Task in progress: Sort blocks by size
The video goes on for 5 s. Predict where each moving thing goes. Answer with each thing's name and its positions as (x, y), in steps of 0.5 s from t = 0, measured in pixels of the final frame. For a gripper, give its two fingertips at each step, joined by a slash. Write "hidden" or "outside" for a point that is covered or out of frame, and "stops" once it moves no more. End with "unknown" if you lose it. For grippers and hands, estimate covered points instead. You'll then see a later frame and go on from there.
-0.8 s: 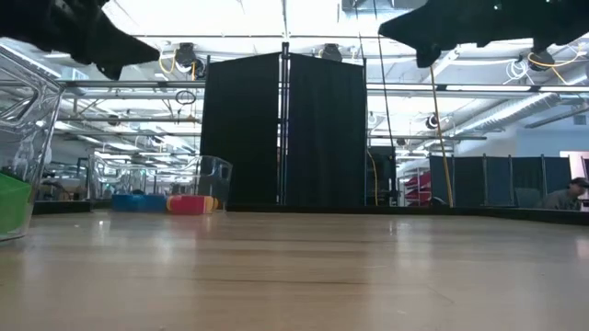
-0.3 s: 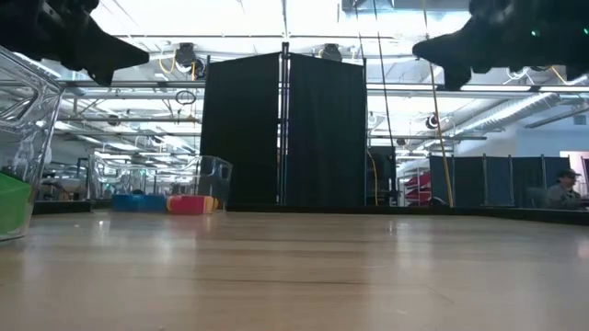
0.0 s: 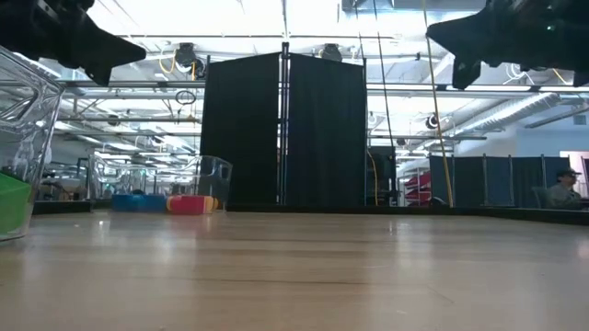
robot's left gripper: (144, 53)/(144, 53) (139, 55)/(139, 55) (135, 67)/(135, 66) (138, 76)/(137, 75) (139, 84)/(139, 83) (138, 82)/(138, 82) (138, 76)/(138, 75) (136, 69)/(135, 69) (129, 67)/(128, 66) (134, 71)/(133, 70) (134, 71)/(133, 70)
robot's right gripper: (425, 32)/(425, 32) (442, 36)/(442, 36) (457, 37)/(457, 37) (457, 47)/(457, 47) (453, 63)/(453, 63) (460, 66)/(460, 66) (461, 76)/(461, 76) (461, 84)/(461, 84) stops

